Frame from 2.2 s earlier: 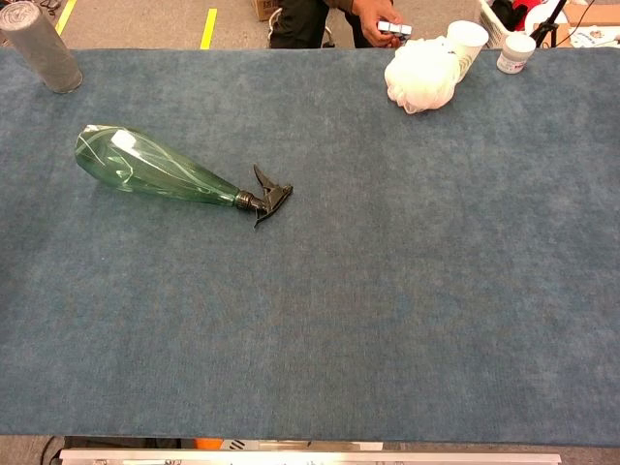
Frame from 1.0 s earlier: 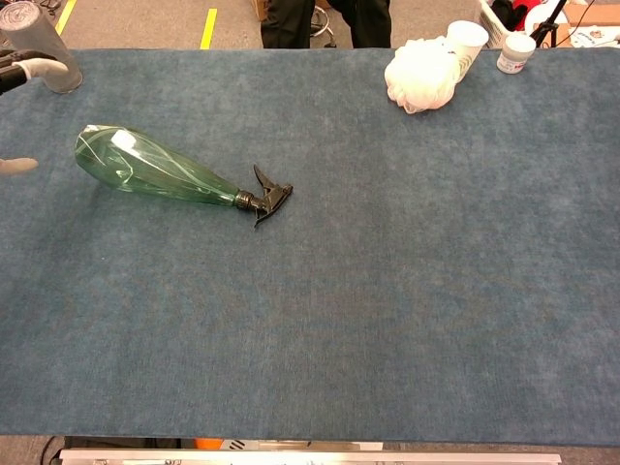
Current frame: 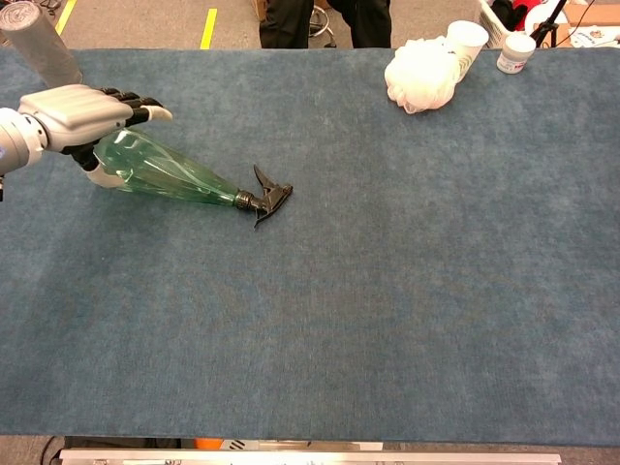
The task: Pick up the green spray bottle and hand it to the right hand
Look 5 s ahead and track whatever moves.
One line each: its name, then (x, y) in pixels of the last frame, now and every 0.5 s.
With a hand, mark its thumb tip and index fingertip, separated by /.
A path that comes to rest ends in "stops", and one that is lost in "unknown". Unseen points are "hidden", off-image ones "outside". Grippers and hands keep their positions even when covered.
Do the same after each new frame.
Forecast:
green spray bottle: (170, 173) (178, 177) (179, 178) (181, 163) (175, 132) (183, 109) (196, 92) (198, 86) (199, 89) (214, 94) (230, 91)
left robot hand: (123, 181)/(171, 116) (134, 189)/(181, 129) (135, 193)/(175, 143) (137, 189)/(171, 136) (137, 174)/(161, 113) (154, 160)/(174, 97) (175, 148)/(194, 86) (182, 141)/(199, 82) (185, 145)/(202, 86) (200, 151)/(218, 91) (215, 149)/(232, 89)
right robot hand: outside outside outside outside (551, 130)/(531, 12) (509, 128)/(490, 7) (450, 126)/(434, 1) (389, 130)/(378, 0) (379, 121)/(374, 0) (368, 96)/(383, 0) (326, 72)/(349, 0)

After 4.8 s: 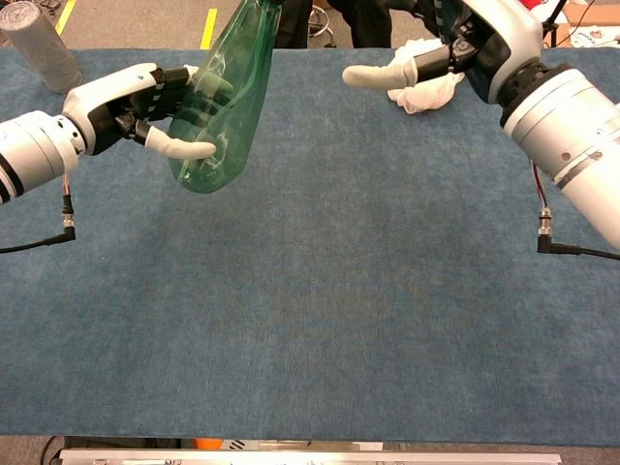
green spray bottle: (229, 91) (232, 90) (232, 95) (235, 98) (235, 99) (235, 99) (235, 99) (235, 99) (235, 100) (247, 102) (274, 105)
left robot hand: (214, 149)/(232, 89) (218, 148)/(234, 88) (218, 154)/(235, 92) (223, 157)/(239, 97) (223, 158)/(240, 98) (223, 158)/(240, 98) (224, 157)/(241, 99) (224, 158)/(242, 100) (224, 159)/(242, 101) (224, 153)/(241, 97) (221, 130)/(234, 82)
right robot hand: (344, 76)/(363, 0) (291, 66)/(321, 0) (258, 52)/(288, 0) (236, 40)/(269, 0) (244, 14)/(270, 0) (246, 6)/(270, 0) (247, 4)/(270, 0) (246, 3)/(270, 0) (245, 4)/(270, 0) (249, 3)/(273, 0) (255, 0)/(280, 0)

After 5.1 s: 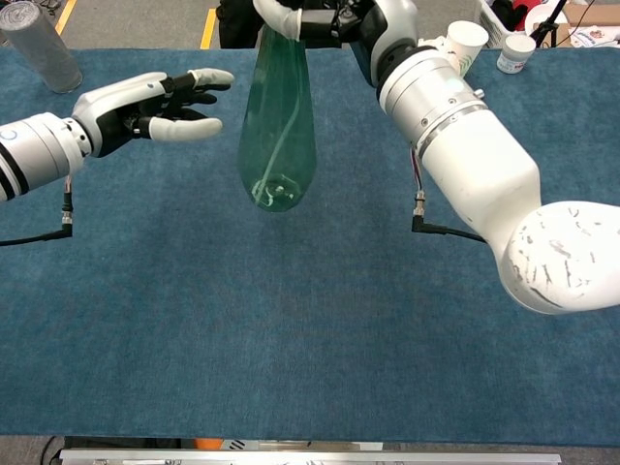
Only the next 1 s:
green spray bottle: (279, 106) (288, 93) (333, 92)
left robot hand: (221, 125)/(232, 78) (202, 149)/(216, 72) (173, 162)/(197, 70)
right robot hand: (257, 0)/(281, 0) (277, 0)/(301, 0) (327, 0)/(354, 0)

